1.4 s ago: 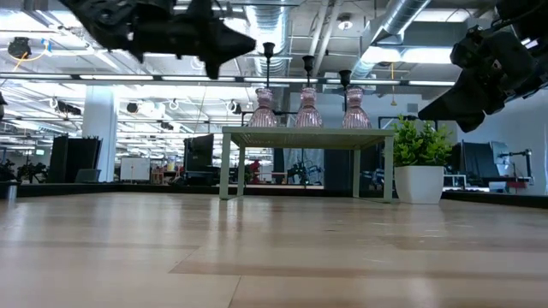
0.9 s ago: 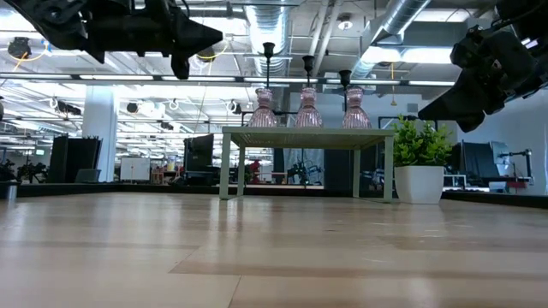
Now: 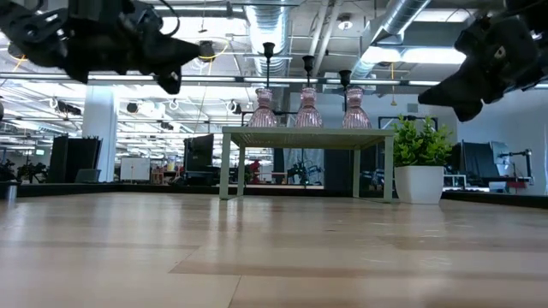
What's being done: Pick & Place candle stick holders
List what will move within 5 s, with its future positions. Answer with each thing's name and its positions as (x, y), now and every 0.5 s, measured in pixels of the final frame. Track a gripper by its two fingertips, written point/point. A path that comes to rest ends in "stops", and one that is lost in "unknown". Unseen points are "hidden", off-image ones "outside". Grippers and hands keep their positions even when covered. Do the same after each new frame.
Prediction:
robot's left gripper: (201, 51)/(200, 50) (161, 53)/(159, 52) (155, 53)/(154, 52) (153, 46)/(152, 45) (150, 48)/(149, 47) (151, 48)/(149, 47) (151, 48)/(149, 47) (151, 48)/(149, 46) (130, 10)/(128, 8) (156, 69)/(155, 68) (147, 82)/(146, 81)
robot's right gripper: (418, 102)/(418, 102) (429, 68)/(429, 68) (441, 60)/(441, 60) (449, 57)/(449, 57) (451, 25)/(451, 25) (452, 32)/(452, 32) (445, 71)/(445, 71) stops

